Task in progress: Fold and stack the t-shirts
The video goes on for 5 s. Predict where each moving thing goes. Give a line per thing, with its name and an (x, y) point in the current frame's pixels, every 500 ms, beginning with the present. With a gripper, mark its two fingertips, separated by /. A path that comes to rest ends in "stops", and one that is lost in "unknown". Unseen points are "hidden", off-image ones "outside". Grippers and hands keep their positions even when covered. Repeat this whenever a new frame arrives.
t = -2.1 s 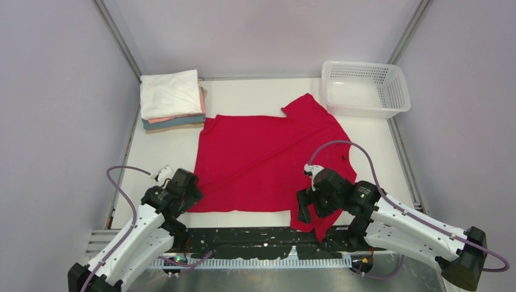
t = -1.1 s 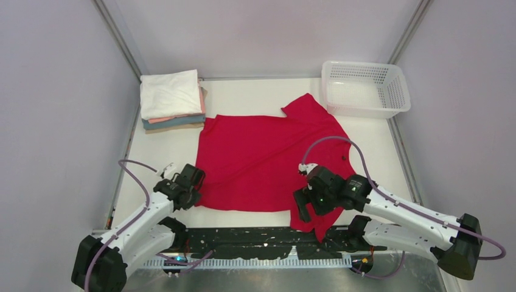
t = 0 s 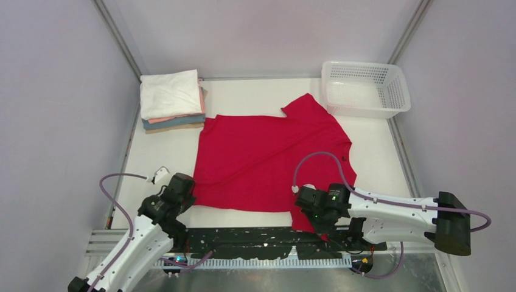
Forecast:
red t-shirt: (277, 165) (276, 169) (276, 162) (277, 155) (276, 152) stops
robot's left gripper: (190, 199)/(190, 199) (189, 204)/(189, 204) (193, 189)/(193, 189) (193, 172)/(193, 172) (195, 169)/(195, 169) (195, 165)/(195, 165) (188, 168)/(203, 156) (184, 158)/(202, 143) (199, 166)/(216, 154) (201, 168)/(219, 156) (211, 161)/(228, 149)
robot's right gripper: (318, 235)/(319, 234) (323, 240)/(324, 240) (317, 200)/(318, 200) (319, 166)/(319, 166) (319, 154)/(319, 154) (320, 148)/(321, 148) (319, 145)/(320, 144) (313, 128)/(334, 124) (296, 164)/(315, 164) (276, 145)/(294, 144) (292, 157)/(312, 156)

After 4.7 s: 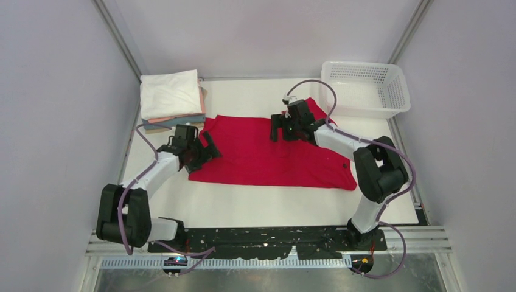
red t-shirt: (275, 149) (275, 151) (274, 163) (272, 174) (271, 179) stops
robot's left gripper: (204, 167)/(221, 155) (214, 162)/(231, 151) (209, 179)/(226, 168) (204, 195)/(221, 182) (203, 200)/(219, 187) (187, 177)/(205, 163) (179, 149)/(196, 135) (183, 150)/(197, 139) (193, 147)/(206, 137) (190, 152)/(202, 141) (189, 152)/(200, 141)
robot's right gripper: (272, 137)/(291, 135) (299, 166)/(319, 166) (302, 185)/(322, 185) (300, 200)/(320, 199) (301, 204)/(321, 204) (302, 165)/(324, 165) (305, 147)/(326, 149) (303, 145)/(324, 148) (299, 144)/(320, 146) (297, 145)/(317, 148) (296, 161)/(315, 163)

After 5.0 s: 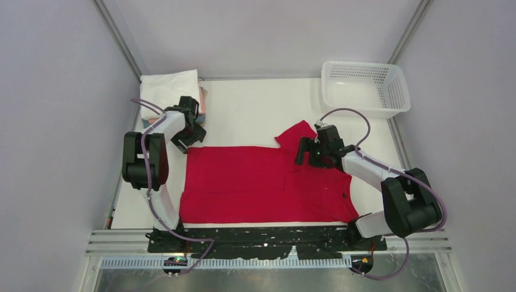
red t-shirt: (270, 181) (272, 179) (277, 177) (282, 176) (282, 176) (282, 174) (282, 173) (285, 171) (289, 170) stops
robot's left gripper: (189, 152)/(200, 141) (190, 151)/(202, 139) (196, 146)/(207, 135) (198, 141)/(212, 133) (198, 138)/(212, 135) (201, 140)/(214, 136) (203, 140)/(217, 135) (214, 136)/(227, 133) (212, 138)/(225, 135) (207, 137)/(220, 133) (209, 142)/(220, 137)
robot's right gripper: (296, 161)/(315, 163) (300, 155)/(317, 161) (305, 153)/(322, 161) (311, 154)/(329, 162) (313, 154)/(332, 160) (312, 157)/(330, 164) (310, 152)/(328, 159) (313, 150)/(330, 157) (320, 149)/(338, 158) stops

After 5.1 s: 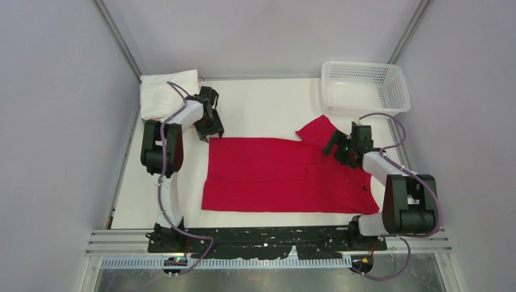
robot's right gripper: (323, 152)/(341, 161) (324, 152)/(341, 160) (313, 112)/(333, 116) (313, 114)/(332, 111) (313, 118)/(334, 116) (313, 116)/(332, 117) (315, 121)/(329, 121) (325, 120)/(325, 120) (324, 124)/(324, 124) (327, 133)/(327, 133) (333, 135)/(334, 135)

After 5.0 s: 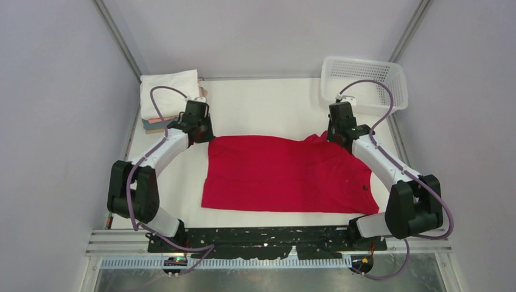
red t-shirt: (289, 175) (289, 181) (289, 182) (289, 184) (289, 185) (289, 185) (280, 177) (272, 164) (269, 153) (275, 149) (274, 148)
robot's left gripper: (211, 137)/(211, 137) (211, 150)/(211, 150) (210, 156)/(210, 156) (207, 162)/(207, 162) (196, 164)/(215, 159) (226, 164)/(245, 161) (223, 179)/(241, 174) (217, 193)/(233, 184) (246, 194)/(263, 189) (230, 212)/(253, 210) (216, 202)/(237, 200)
robot's right gripper: (333, 135)/(334, 135) (338, 149)/(338, 149) (342, 160)/(342, 160) (340, 173)/(342, 173) (327, 190)/(350, 196) (317, 178)/(336, 188) (312, 153)/(328, 164) (274, 115)/(292, 121) (266, 100)/(282, 106) (264, 90)/(279, 97) (277, 91)/(297, 92)

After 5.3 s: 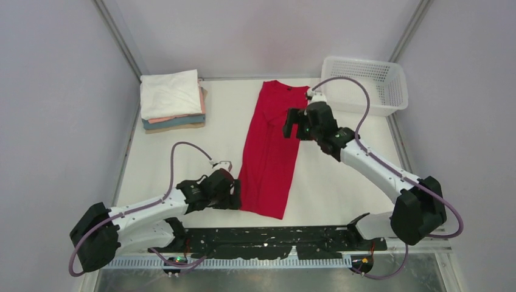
red t-shirt: (273, 148) (273, 148) (272, 148) (272, 151) (271, 151) (273, 142) (275, 133) stops
robot's left gripper: (223, 203)/(241, 204) (235, 201)/(235, 201) (235, 204)/(235, 204) (239, 206)/(239, 206) (235, 210)/(235, 210) (245, 171)/(245, 171) (252, 139)/(252, 139) (255, 127)/(255, 127) (253, 126)/(259, 125) (234, 137)/(254, 132) (232, 163)/(247, 159)
robot's right gripper: (283, 129)/(305, 130) (279, 182)/(300, 174) (275, 223)/(289, 210) (282, 218)/(282, 217) (283, 223)/(284, 223) (291, 186)/(291, 185) (296, 151)/(297, 151) (297, 137)/(297, 137) (296, 135)/(299, 135) (292, 131)/(311, 133) (285, 167)/(302, 168)

